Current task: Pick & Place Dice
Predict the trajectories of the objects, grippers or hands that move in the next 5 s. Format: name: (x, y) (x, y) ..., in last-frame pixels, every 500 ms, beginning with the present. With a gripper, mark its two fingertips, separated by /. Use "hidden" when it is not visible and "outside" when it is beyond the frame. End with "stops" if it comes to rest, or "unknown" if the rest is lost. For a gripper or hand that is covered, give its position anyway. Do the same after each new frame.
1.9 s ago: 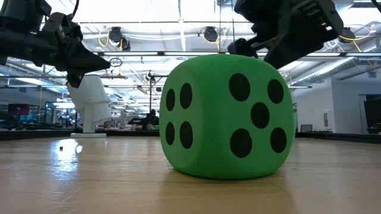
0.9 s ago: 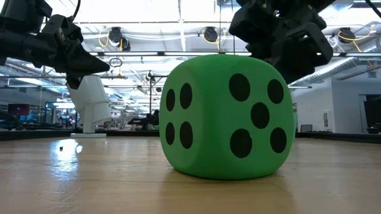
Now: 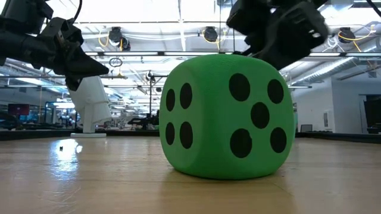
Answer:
robot's right gripper: (247, 76)/(219, 91) (229, 66)/(216, 84) (249, 86)/(233, 92) (288, 97)/(255, 106) (268, 96)/(241, 102) (266, 90)/(237, 98) (251, 81)/(228, 78) (242, 52)/(225, 63) (244, 82)/(228, 91) (250, 90)/(232, 98) (253, 114)/(231, 116)

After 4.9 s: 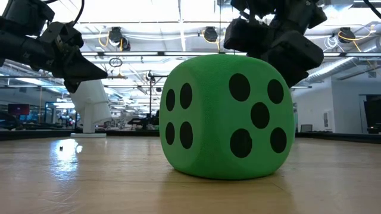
robot's left gripper: (107, 74)/(107, 73) (107, 74)/(107, 73) (107, 74)/(107, 73) (107, 77)/(106, 76) (106, 77)/(106, 77) (118, 72)/(118, 72) (168, 70)/(168, 70) (220, 80)/(220, 80) (242, 93)/(242, 92) (234, 103)/(234, 103) (240, 91)/(240, 91)
robot's right gripper: (253, 111)/(232, 114) (243, 76)/(224, 83) (234, 72)/(230, 73) (241, 112)/(235, 108) (238, 110)/(231, 108) (237, 110)/(230, 107) (237, 109)/(228, 107) (235, 108)/(227, 106) (238, 109)/(228, 107) (241, 98)/(228, 99) (239, 77)/(230, 80)

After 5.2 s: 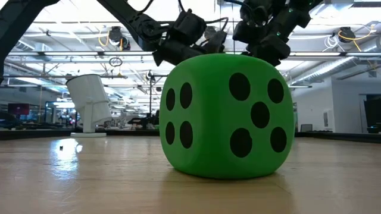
large green die: (227, 117) (227, 117) (227, 117) (227, 117) (226, 116) (222, 112) (221, 112) (218, 117) (199, 118) (185, 120) (187, 120)
robot's left gripper: (243, 83)/(243, 83) (207, 48)/(207, 48) (148, 52)/(148, 52) (141, 69)/(141, 68) (138, 73)/(138, 71) (139, 71)/(139, 69) (139, 71)/(139, 69) (137, 70)/(137, 69) (137, 70)/(136, 68) (134, 67)/(134, 65) (132, 64)/(132, 63)
robot's right gripper: (242, 81)/(232, 84) (250, 77)/(240, 82) (245, 52)/(228, 65) (253, 0)/(220, 38) outside/(194, 44) (241, 47)/(186, 82) (259, 40)/(186, 61) (251, 39)/(188, 68) (216, 81)/(185, 101) (190, 102)/(183, 110) (188, 68)/(178, 77)

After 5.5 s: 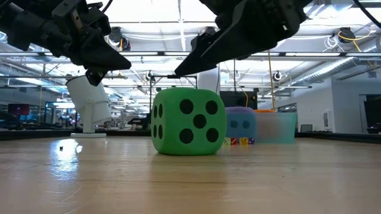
large green die: (189, 121) (188, 120) (184, 116) (186, 121) (192, 121) (199, 120) (198, 120) (202, 112) (218, 71) (226, 57) (210, 80)
robot's right gripper: (198, 56)/(174, 69) (197, 73)/(177, 86) (190, 98)/(173, 104) (205, 110)/(180, 107) (215, 113)/(186, 114) (202, 54)/(171, 71) (210, 89)/(180, 98) (217, 111)/(185, 113) (213, 57)/(193, 66) (228, 34)/(225, 39) (205, 79)/(205, 77)

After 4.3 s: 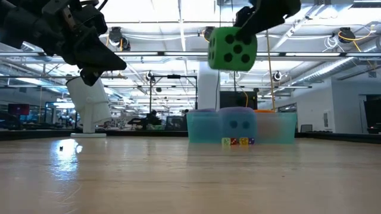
large green die: (233, 49) (215, 70) (202, 97) (202, 97) (202, 97) (202, 97) (205, 99) (207, 99) (209, 99) (212, 106) (216, 112)
large purple die: (238, 124) (238, 124) (238, 124) (238, 124) (238, 124) (238, 124) (239, 125) (240, 125) (240, 125) (244, 125) (250, 125)
robot's left gripper: (127, 66)/(127, 64) (130, 67)/(130, 66) (130, 67)/(130, 66) (133, 62)/(133, 61) (137, 55)/(137, 54) (145, 46)/(145, 45) (145, 47)/(145, 46) (145, 47)/(145, 46) (145, 47)/(145, 46) (144, 47)/(145, 46) (143, 54)/(144, 53)
robot's right gripper: (234, 37)/(223, 41) (213, 58)/(213, 60) (199, 91)/(201, 89) (200, 92)/(201, 91) (208, 102)/(208, 100) (220, 118)/(218, 115) (227, 123)/(224, 119) (229, 125)/(227, 123) (233, 124)/(231, 127) (236, 127)/(234, 128) (232, 125)/(231, 126)

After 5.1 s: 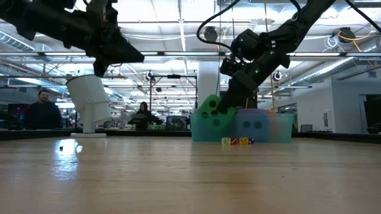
large green die: (217, 113) (220, 115) (220, 115) (220, 115) (221, 116) (223, 116) (229, 117) (231, 115) (225, 114) (223, 124) (223, 124)
large purple die: (251, 125) (257, 125) (257, 125) (257, 125) (258, 125) (261, 125) (273, 124) (276, 124) (272, 124) (268, 125) (268, 125)
translucent teal bin: (242, 127) (242, 127) (243, 127) (243, 127) (243, 127) (246, 127) (259, 127) (263, 127) (257, 127) (252, 127) (252, 127)
large orange die: (266, 125) (267, 124) (268, 124) (268, 124) (268, 124) (272, 124) (287, 122) (287, 123) (284, 123) hidden hidden
large red die: hidden hidden hidden hidden hidden hidden (253, 120) (253, 122) (249, 123) (244, 124) (244, 124)
robot's left gripper: (145, 58)/(145, 57) (174, 66)/(174, 66) (214, 80)/(214, 80) (223, 90)/(223, 90) (220, 96)/(220, 96) (215, 102)/(215, 102) (212, 105)/(213, 104) (224, 87)/(224, 87) (226, 95)/(226, 95) (222, 113)/(222, 113) (217, 83)/(217, 83)
robot's right gripper: (228, 123)/(228, 123) (223, 116)/(222, 114) (223, 114)/(221, 113) (223, 114)/(221, 113) (223, 115)/(220, 112) (225, 115)/(221, 111) (226, 104)/(221, 104) (229, 102)/(223, 107) (223, 97)/(217, 102) (218, 89)/(211, 95) (223, 86)/(220, 91)

